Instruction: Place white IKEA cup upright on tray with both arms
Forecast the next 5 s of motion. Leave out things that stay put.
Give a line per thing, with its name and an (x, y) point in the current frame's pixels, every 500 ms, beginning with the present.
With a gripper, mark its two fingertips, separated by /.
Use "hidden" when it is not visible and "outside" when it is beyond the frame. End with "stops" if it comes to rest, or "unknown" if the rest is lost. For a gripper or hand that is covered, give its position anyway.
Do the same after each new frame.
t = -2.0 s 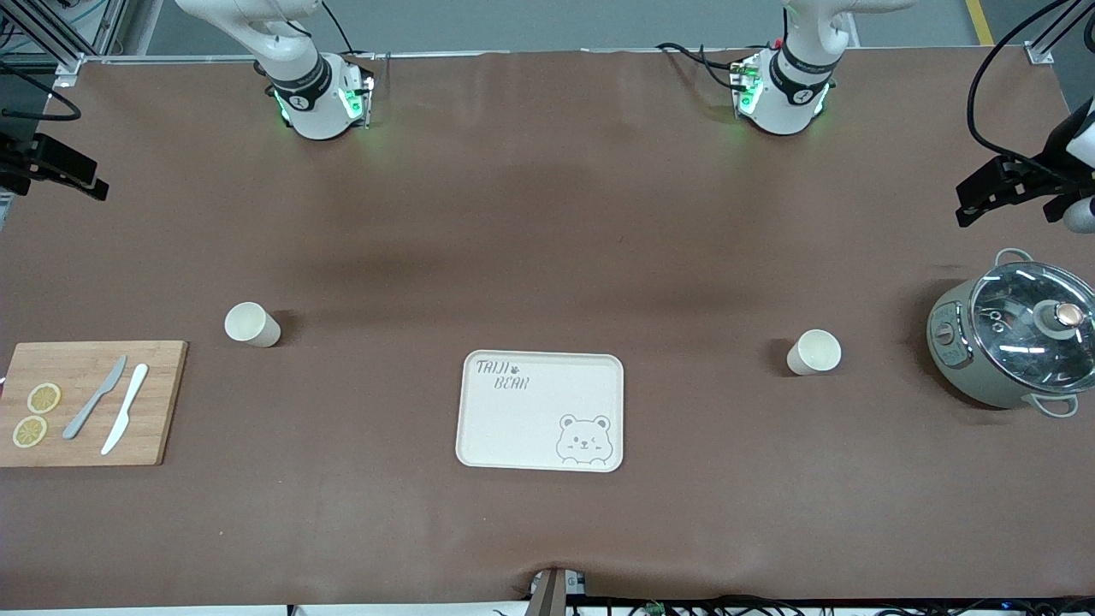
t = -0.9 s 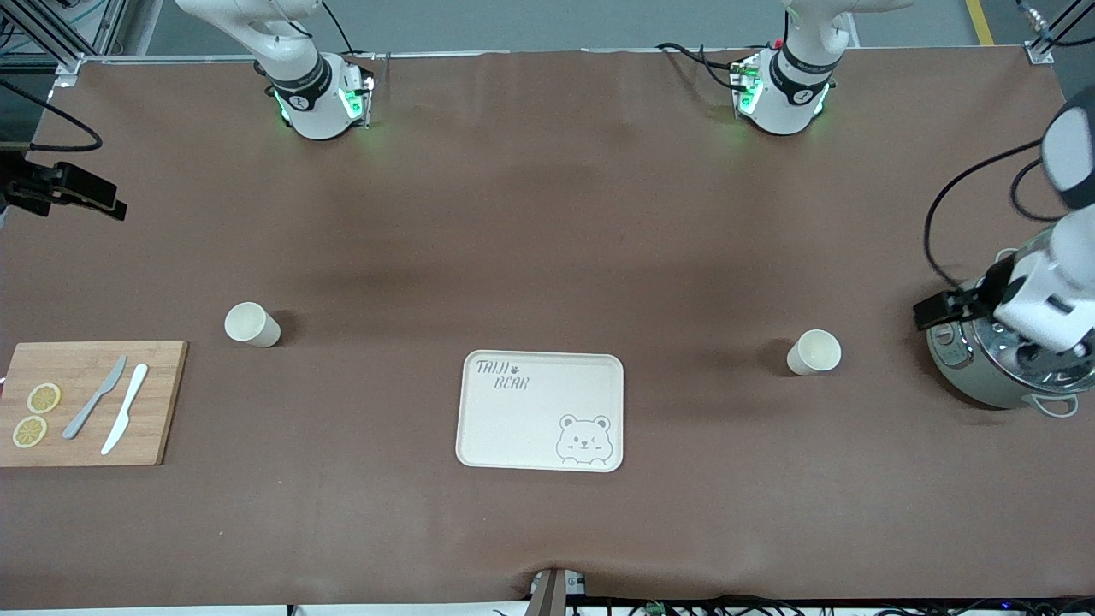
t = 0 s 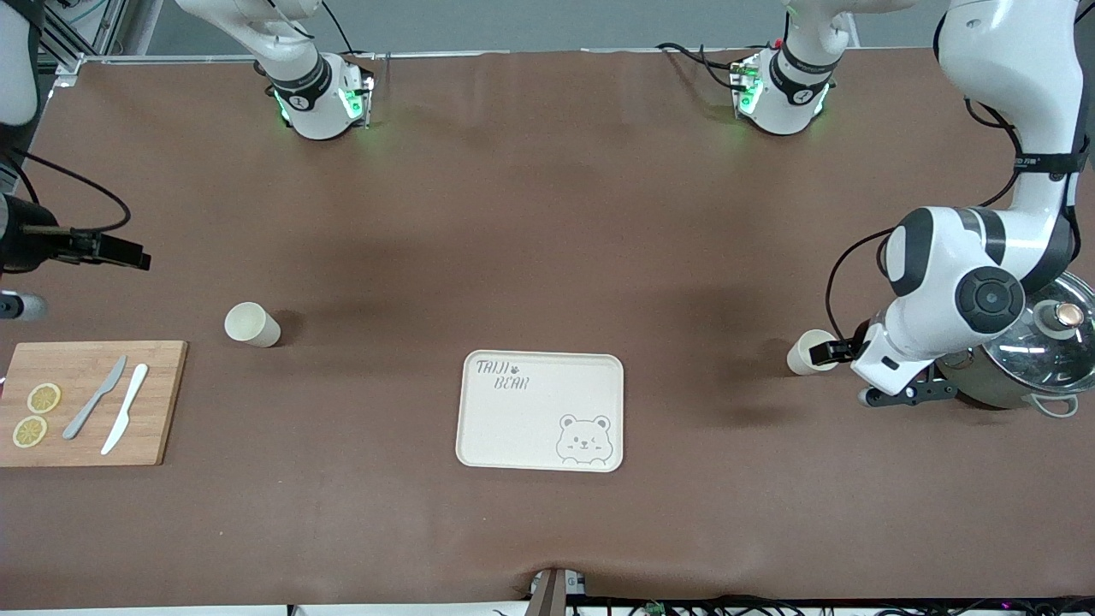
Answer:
white cup: (252, 325) (252, 325) (252, 325) (252, 325) (252, 325) (257, 311) (234, 308) (265, 313) (347, 342) (426, 369) (476, 383)
white cup: (813, 352) (813, 352) (813, 352) (796, 355) (779, 357) (744, 371) (678, 380) (609, 385) (590, 385) stops
robot's left gripper: (817, 360)/(868, 354) (809, 358)/(857, 351) (809, 349)/(851, 343) (816, 347)/(825, 346) (798, 354)/(799, 354) (759, 367)/(760, 367) (692, 375)/(693, 374) (625, 379)/(627, 379) (602, 378)/(603, 378) (601, 406)/(630, 395) (647, 427)/(692, 405)
robot's right gripper: (83, 258)/(147, 263) (133, 305)/(187, 311) (184, 310)/(230, 317) (201, 308)/(244, 316) (229, 310)/(246, 314) (238, 304)/(240, 305) (212, 303)/(214, 303) (242, 306)/(244, 306) (332, 332)/(334, 333) (422, 359)/(423, 361) (467, 370)/(469, 371)

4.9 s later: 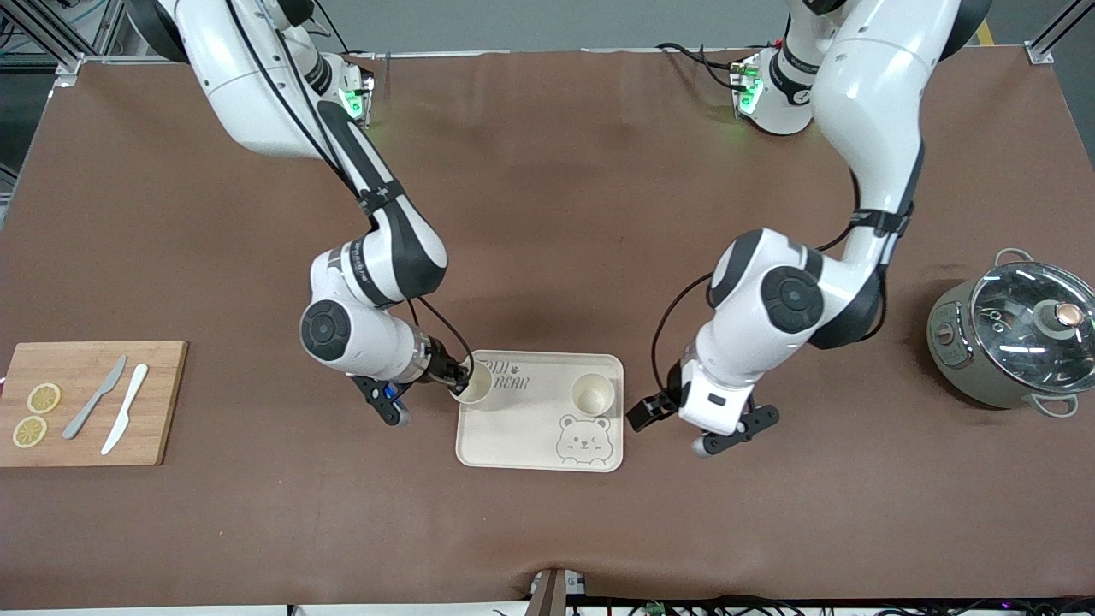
robot's left gripper: (636, 426)/(680, 405) (736, 405)/(787, 386) (823, 376)/(884, 371) (872, 354)/(938, 348) (891, 331)/(959, 321) (903, 296)/(974, 285) (897, 250)/(969, 240) (896, 210)/(968, 202) (897, 194)/(968, 185) stops
robot's right gripper: (463, 370)/(464, 371) (477, 371)/(482, 377) (456, 357)/(484, 388) (356, 337)/(395, 373) (245, 281)/(294, 307) (126, 242)/(189, 249) (54, 203)/(124, 196) stops

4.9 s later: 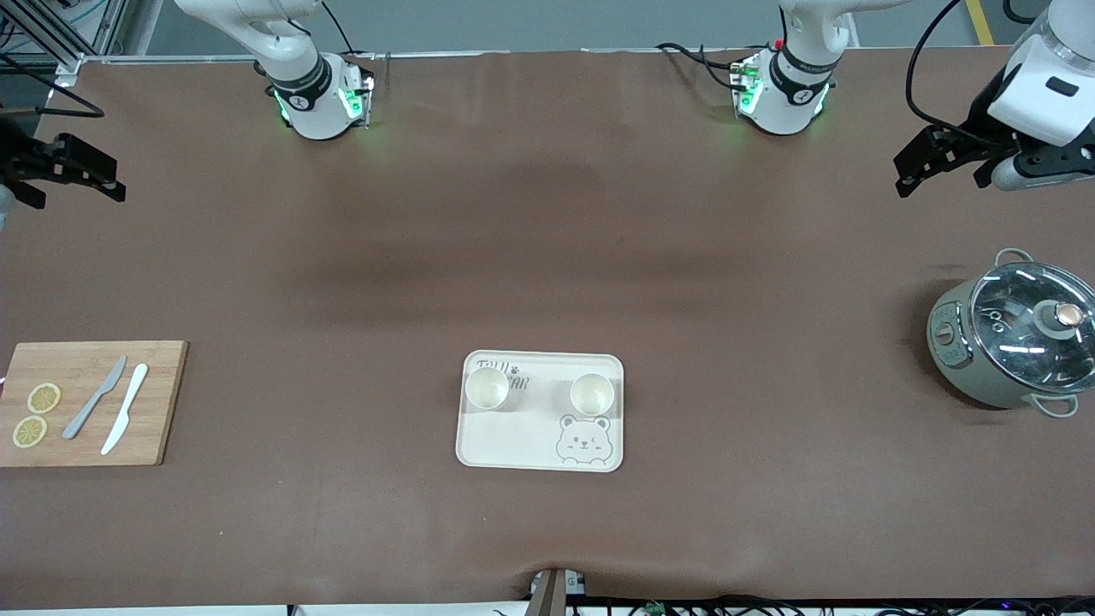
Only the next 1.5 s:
robot's left gripper: (901, 193)/(972, 184) (904, 194)/(976, 185) (903, 205)/(974, 196) (913, 211)/(985, 202)

